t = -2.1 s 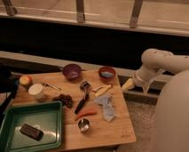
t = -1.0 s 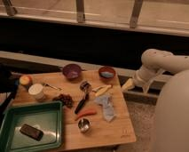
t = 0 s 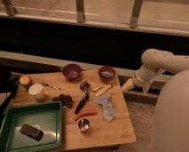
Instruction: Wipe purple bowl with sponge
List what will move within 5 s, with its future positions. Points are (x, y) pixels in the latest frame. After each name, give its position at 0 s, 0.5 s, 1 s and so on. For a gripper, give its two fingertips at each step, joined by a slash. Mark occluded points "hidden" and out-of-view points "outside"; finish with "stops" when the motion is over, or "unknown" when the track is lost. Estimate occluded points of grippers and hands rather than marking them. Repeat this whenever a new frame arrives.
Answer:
robot's right gripper: (123, 89)/(143, 91) (118, 85)/(138, 85) (106, 75)/(125, 71) (105, 73)/(123, 68) (100, 72)/(117, 68) (101, 73)/(117, 70) (101, 73)/(117, 70) (102, 75)/(118, 74) (102, 74)/(117, 72) (99, 75)/(113, 72) (99, 75)/(113, 72)

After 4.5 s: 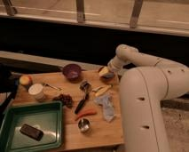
blue sponge: (107, 74) (107, 74) (107, 74) (107, 74) (107, 75) (107, 75) (107, 75) (107, 75) (106, 75) (106, 74) (101, 72)
robot's right gripper: (99, 75)/(113, 72) (99, 75)/(113, 72) (100, 72)/(114, 70) (100, 73)/(114, 71) (99, 75)/(113, 73) (98, 76)/(112, 74) (98, 75)/(111, 73) (100, 75)/(109, 73) (103, 74)/(106, 74) (103, 73)/(106, 72) (103, 70)/(106, 70)

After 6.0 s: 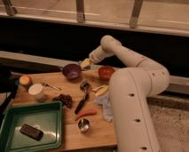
blue sponge: (84, 65) (81, 66) (77, 66) (73, 67) (70, 69) (69, 72) (72, 71) (72, 69) (68, 68) (67, 70) (68, 70)
robot's right gripper: (83, 65)/(85, 64) (78, 66)/(81, 65) (78, 66)/(80, 65) (73, 67)/(75, 65) (68, 70)/(70, 68) (68, 73)/(69, 71) (71, 72)/(73, 70) (72, 69)/(74, 67) (67, 69)/(69, 67) (69, 72)/(71, 70) (74, 68)/(76, 66)

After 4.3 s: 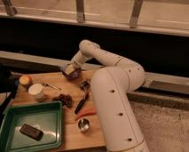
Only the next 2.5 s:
blue sponge: (67, 70) (68, 70) (68, 70) (70, 71) (72, 68) (72, 66)
purple bowl: (71, 72) (72, 71) (72, 70) stops
robot's right gripper: (67, 71)/(69, 69) (73, 71)/(75, 69) (70, 67)/(72, 65) (67, 70)/(69, 68) (73, 70)/(75, 68) (70, 65)/(72, 63)

